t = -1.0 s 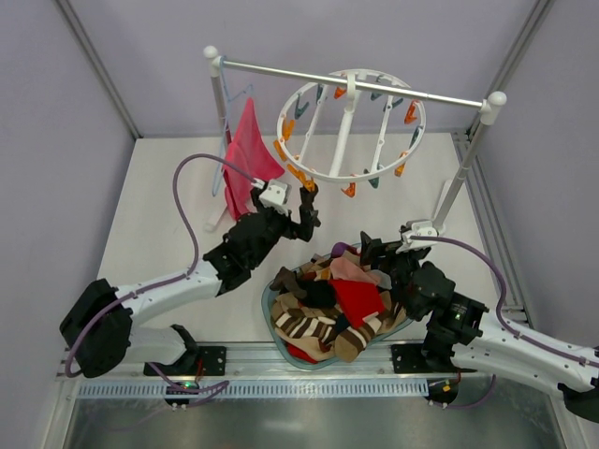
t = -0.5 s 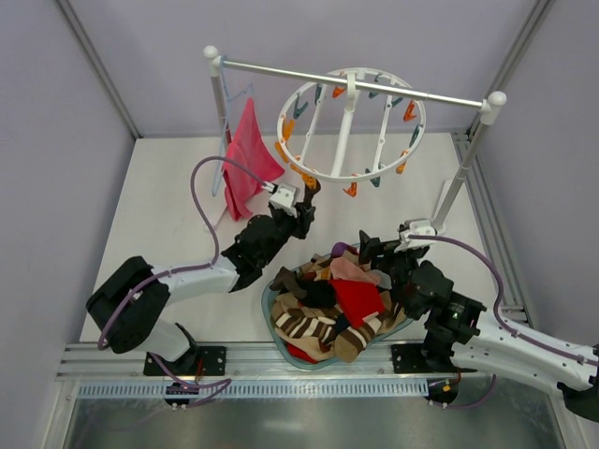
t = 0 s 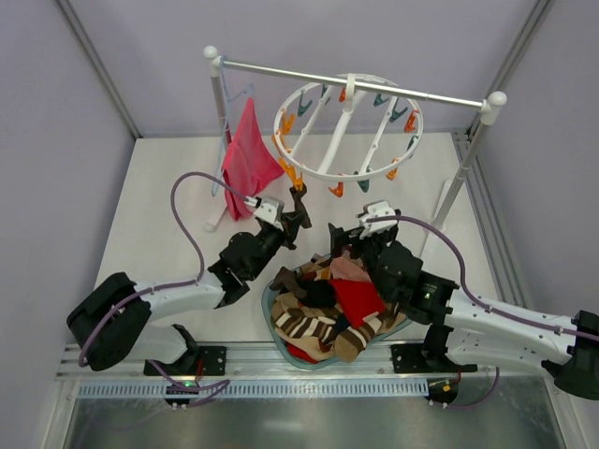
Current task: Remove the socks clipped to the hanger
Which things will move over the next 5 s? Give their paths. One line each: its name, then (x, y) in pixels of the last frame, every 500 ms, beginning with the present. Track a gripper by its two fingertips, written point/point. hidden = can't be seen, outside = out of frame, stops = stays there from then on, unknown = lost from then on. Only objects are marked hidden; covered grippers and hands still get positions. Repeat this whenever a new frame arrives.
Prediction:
dark brown sock: (300, 208) (300, 215) (300, 217) (304, 216) (304, 217) (302, 220) (301, 230) (310, 232) (334, 266) (350, 285) (354, 292)
white round clip hanger: (348, 127) (350, 126) (350, 127) (355, 119) (354, 118) (354, 121) (359, 119) (359, 126) (356, 129) stops
robot's left gripper: (303, 212)/(303, 212) (301, 217)/(301, 217) (303, 221)/(303, 221) (304, 223)/(304, 223) (302, 225)/(302, 225) (300, 226)/(300, 226) (300, 229)/(300, 229) (305, 231)/(305, 231) (327, 264)/(327, 264) (344, 292)/(344, 292) (330, 279)/(353, 307)
robot's right gripper: (331, 223)/(368, 211) (291, 214)/(326, 192) (281, 200)/(318, 182) (287, 188)/(318, 176) (294, 184)/(316, 177) (302, 180)/(311, 178) (296, 197)/(332, 184) (340, 215)/(376, 207) (395, 213)/(431, 220) (401, 215)/(436, 223) (404, 215)/(438, 223)

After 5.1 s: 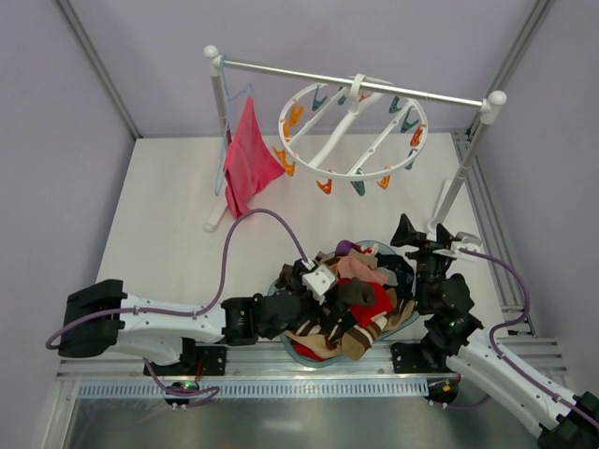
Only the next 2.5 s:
robot's left gripper: (323, 276)/(348, 304) (298, 262)/(326, 289) (265, 220)/(299, 232) (244, 200)/(277, 200) (257, 203)/(288, 203) (253, 205)/(285, 205)

